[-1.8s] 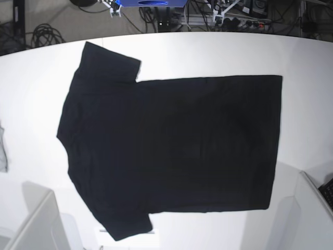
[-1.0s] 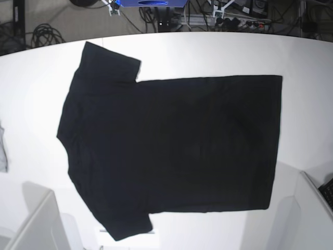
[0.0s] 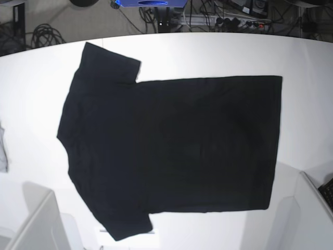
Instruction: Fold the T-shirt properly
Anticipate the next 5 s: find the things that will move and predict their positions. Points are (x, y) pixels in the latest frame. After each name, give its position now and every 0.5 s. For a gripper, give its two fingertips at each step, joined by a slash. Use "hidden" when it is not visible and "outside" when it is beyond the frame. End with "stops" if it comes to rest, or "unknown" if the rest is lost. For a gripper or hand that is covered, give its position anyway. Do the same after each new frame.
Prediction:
robot's left gripper: outside outside (294, 26)/(294, 26) (300, 50)/(300, 50) (301, 55)/(295, 56) (298, 67)/(281, 71) (307, 75)/(293, 82) (297, 74)/(285, 82) (284, 82)/(272, 89) (271, 85)/(270, 86) (271, 76)/(270, 77)
robot's right gripper: outside outside (72, 31)/(72, 31) (81, 68)/(81, 68) (71, 81)/(57, 72) (78, 74)/(67, 67) (90, 74)/(79, 68) (87, 68)/(87, 68) (87, 68)/(87, 68) (87, 68)/(87, 67) (86, 61)/(86, 60)

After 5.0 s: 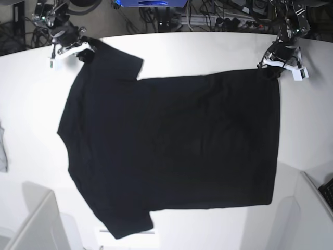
black T-shirt: (164, 138) (168, 119) (168, 120) (168, 122) (169, 128) (170, 135) (171, 142) (171, 145) stops
robot's left gripper: (271, 76)/(270, 77) (279, 60)/(279, 61) (278, 66)/(278, 66) (280, 78)/(279, 78) (282, 90)/(281, 90) (283, 96)/(283, 96) (288, 103)/(288, 103) (290, 110)/(290, 111) (294, 116)/(294, 116) (293, 117)/(293, 118) (288, 124)/(287, 124)
robot's right gripper: (86, 61)/(86, 60) (84, 45)/(84, 44) (84, 60)/(83, 60) (77, 77)/(77, 77) (77, 96)/(76, 96) (76, 107)/(75, 107) (77, 120)/(77, 119) (80, 130)/(80, 130) (86, 142)/(86, 141) (89, 141)/(88, 140) (89, 141)/(88, 140)

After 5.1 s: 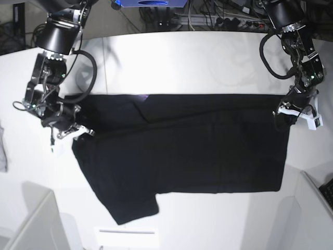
black T-shirt: (172, 148) (172, 148) (172, 148) (172, 148) (172, 148) (172, 148) (172, 148) (171, 143) (170, 136) (170, 127) (169, 116)
robot's left gripper: (288, 123)/(287, 124) (298, 133)/(283, 143) (311, 95)/(300, 107) (300, 84)/(290, 96) (295, 95)/(287, 108) (290, 103)/(283, 115) (283, 103)/(282, 104) (283, 105)/(283, 105) (279, 96)/(278, 97) (279, 82)/(279, 83) (279, 68)/(278, 69)
robot's right gripper: (90, 141)/(86, 139) (75, 139)/(68, 134) (54, 112)/(47, 99) (66, 98)/(62, 82) (68, 108)/(65, 93) (68, 114)/(66, 99) (68, 108)/(66, 99) (73, 102)/(72, 102) (67, 94)/(67, 93) (65, 81)/(65, 80) (64, 69)/(63, 68)

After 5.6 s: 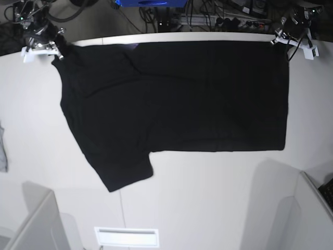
robot's left gripper: (279, 53)/(278, 53) (279, 49)/(278, 50) (299, 45)/(287, 53) (324, 89)/(306, 98) (322, 120)/(301, 127) (323, 125)/(302, 132) (323, 125)/(303, 132) (323, 124)/(303, 132) (318, 129)/(299, 137) (300, 141)/(280, 147) (291, 142)/(272, 148)
robot's right gripper: (61, 56)/(61, 55) (61, 52)/(61, 51) (56, 57)/(50, 47) (38, 98)/(31, 88) (56, 140)/(47, 131) (82, 164)/(68, 155) (100, 169)/(84, 163) (103, 168)/(90, 165) (99, 165)/(99, 165) stops

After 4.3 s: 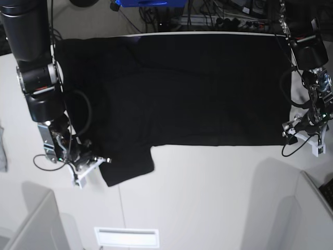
black T-shirt: (170, 97) (170, 97) (170, 97) (170, 97) (169, 96) (169, 95) (168, 93) (169, 90) (170, 83) (170, 77) (171, 74)
robot's left gripper: (305, 136)/(286, 143) (295, 140)/(276, 146) (283, 145)/(268, 148) (277, 145)/(277, 145) (274, 143)/(273, 143) (281, 141)/(280, 141) (287, 133)/(286, 133) (292, 126)/(291, 126) (296, 121)/(295, 120) (295, 113)/(294, 113) (296, 107)/(295, 107)
robot's right gripper: (99, 165)/(99, 165) (100, 165)/(99, 165) (99, 165)/(99, 165) (99, 164)/(99, 164) (97, 168)/(97, 168) (97, 168)/(96, 168) (95, 162)/(95, 162) (88, 157)/(88, 157) (76, 146)/(76, 146) (74, 135)/(74, 135) (76, 125)/(75, 125)

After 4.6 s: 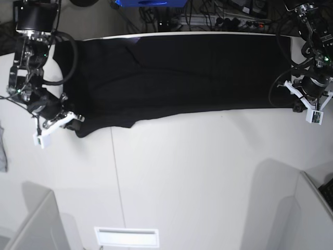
black T-shirt: (170, 76) (172, 74) (173, 72) (174, 69) (178, 67) (180, 66) (180, 66) (181, 71) (183, 85) (184, 98) (181, 108)
robot's left gripper: (294, 112)/(293, 111) (299, 107)/(298, 107) (296, 95)/(296, 95) (295, 82)/(294, 82) (300, 76)/(299, 75) (299, 69)/(298, 69) (308, 72)/(291, 68) (298, 67)/(298, 67) (294, 69)/(294, 69) (288, 99)/(288, 99) (284, 115)/(284, 115)
robot's right gripper: (76, 132)/(75, 132) (76, 123)/(76, 123) (83, 112)/(83, 112) (84, 103)/(84, 103) (78, 94)/(77, 94) (84, 86)/(83, 86) (75, 88)/(66, 84) (90, 86)/(90, 86) (91, 87)/(91, 87) (91, 108)/(91, 108) (88, 122)/(88, 122)

